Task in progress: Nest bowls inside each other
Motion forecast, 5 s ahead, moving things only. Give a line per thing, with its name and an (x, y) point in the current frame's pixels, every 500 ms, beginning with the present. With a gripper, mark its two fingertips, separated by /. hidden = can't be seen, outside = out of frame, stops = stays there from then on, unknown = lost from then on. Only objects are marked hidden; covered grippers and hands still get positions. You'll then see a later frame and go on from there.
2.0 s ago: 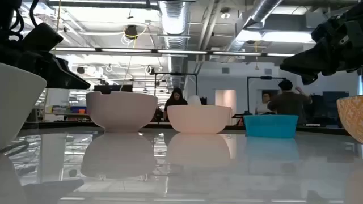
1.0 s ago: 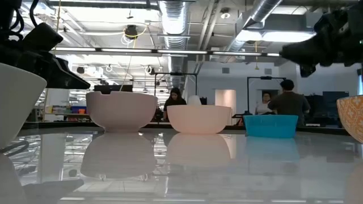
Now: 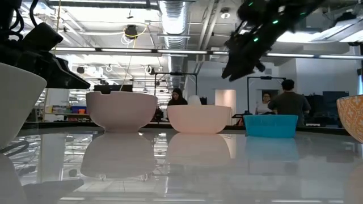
light pink bowl: (199, 119) (199, 119) (190, 96) (180, 74) (164, 51) (131, 71) (120, 83) (119, 90) (125, 102) stops
right gripper: (230, 81)/(222, 78) (222, 111)/(214, 109) (212, 91)/(206, 89) (203, 71)/(199, 69) (186, 53)/(184, 51) (155, 72)/(153, 70) (144, 85)/(142, 83) (142, 87)/(139, 85) (144, 86)/(135, 85) (139, 78)/(135, 76) (138, 87)/(136, 85)

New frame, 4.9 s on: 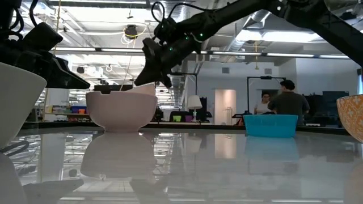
white bowl: (11, 104) (11, 104) (11, 104) (11, 104) (11, 104) (10, 106) (24, 69) (58, 64) (95, 70) (126, 76) (128, 81)
right gripper: (137, 86)/(134, 83) (142, 93)/(140, 91) (138, 72)/(136, 70) outside outside (3, 139)/(0, 116) (1, 89)/(0, 75) (35, 79)/(36, 70) (80, 82)/(82, 76) (115, 84)/(119, 81) (115, 84)/(120, 81)

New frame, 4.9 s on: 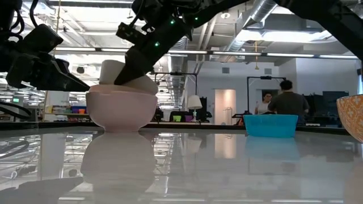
white bowl: (128, 80) (129, 82) (125, 89) (123, 93) (123, 94) (123, 96) stops
right gripper: (115, 84)/(119, 81) (114, 83)/(125, 81) (117, 74)/(123, 73) (121, 68)/(123, 68) (124, 72)/(126, 72) (109, 83)/(112, 82) (110, 65)/(113, 64) (146, 60)/(147, 59) (225, 63)/(227, 62) (306, 77)/(306, 71) (362, 104)/(358, 92)

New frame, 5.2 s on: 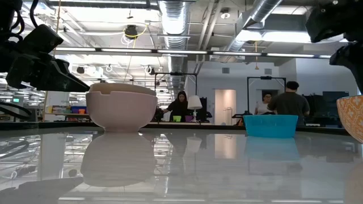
orange patterned bowl: (356, 118) (356, 118) (339, 97) (232, 49) (152, 40) (125, 60) (120, 82) hidden hidden hidden hidden
right gripper: (362, 113)/(362, 105) (362, 120)/(360, 118) (341, 93)/(336, 91) (247, 49)/(243, 46) (171, 45)/(168, 42) (142, 66)/(140, 63) (138, 85)/(136, 83) (138, 94)/(131, 91) (146, 83)/(138, 76) (199, 61)/(191, 52) (232, 78)/(224, 70)

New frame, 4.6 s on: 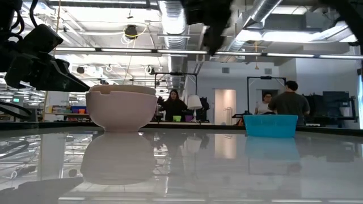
blue plastic bowl: (271, 126) (269, 125) (268, 125) (267, 125) (266, 125) (266, 125) (264, 124) (262, 123) (225, 87) (161, 38) (121, 65)
right gripper: (212, 56)/(204, 46) (237, 83)/(229, 76) (261, 111)/(253, 105) (286, 138)/(277, 134) (275, 130)/(269, 126) (263, 121)/(260, 118) (259, 120)/(258, 117) (256, 120)/(257, 118) (220, 82)/(222, 80) (157, 30)/(159, 28) (115, 62)/(118, 60)

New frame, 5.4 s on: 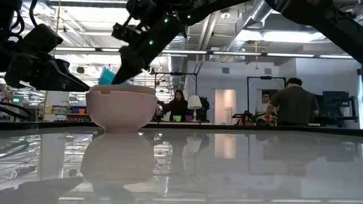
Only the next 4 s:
blue plastic bowl: (116, 86) (124, 91) (125, 91) (125, 89) hidden hidden hidden hidden hidden
right gripper: (112, 84)/(115, 82) (124, 88)/(126, 85) (125, 88)/(128, 86) (127, 88)/(130, 86) (124, 79)/(128, 77) (139, 54)/(142, 53) (193, 21)/(196, 20) (254, 29)/(253, 24) (292, 55)/(292, 52)

